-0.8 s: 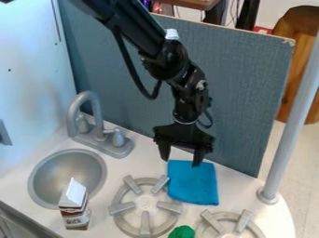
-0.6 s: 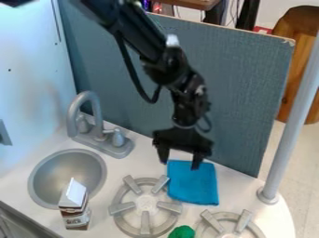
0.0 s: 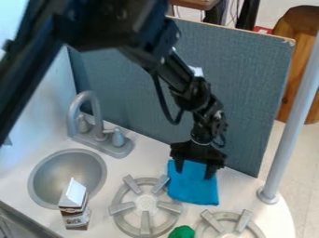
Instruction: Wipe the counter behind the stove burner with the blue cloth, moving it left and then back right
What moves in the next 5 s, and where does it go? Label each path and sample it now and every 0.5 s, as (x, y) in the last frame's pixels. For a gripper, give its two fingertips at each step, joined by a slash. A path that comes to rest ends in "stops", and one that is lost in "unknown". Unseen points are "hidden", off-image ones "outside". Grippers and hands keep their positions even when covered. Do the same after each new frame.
blue cloth: (192, 182) (192, 182) (192, 182) (175, 169) (146, 156) stops
black robot gripper: (179, 172)/(208, 179) (183, 175)/(210, 182) (181, 180)/(208, 187) (159, 165)/(185, 168) (128, 152)/(153, 153) (141, 156)/(165, 158) (147, 159)/(172, 160) (144, 160)/(170, 160) (141, 160)/(167, 160) (139, 156)/(165, 156) (135, 153)/(160, 155)

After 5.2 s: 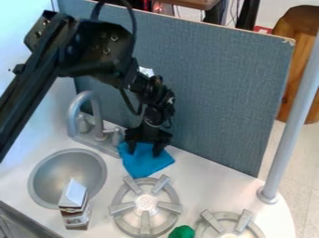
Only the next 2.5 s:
blue cloth: (145, 157) (146, 157) (156, 159) (172, 164) (182, 165) (192, 172)
black robot gripper: (131, 154)/(155, 157) (132, 155)/(154, 159) (142, 158)/(164, 162) (160, 167)/(183, 172) (180, 172)/(203, 176) (185, 182)/(209, 187)

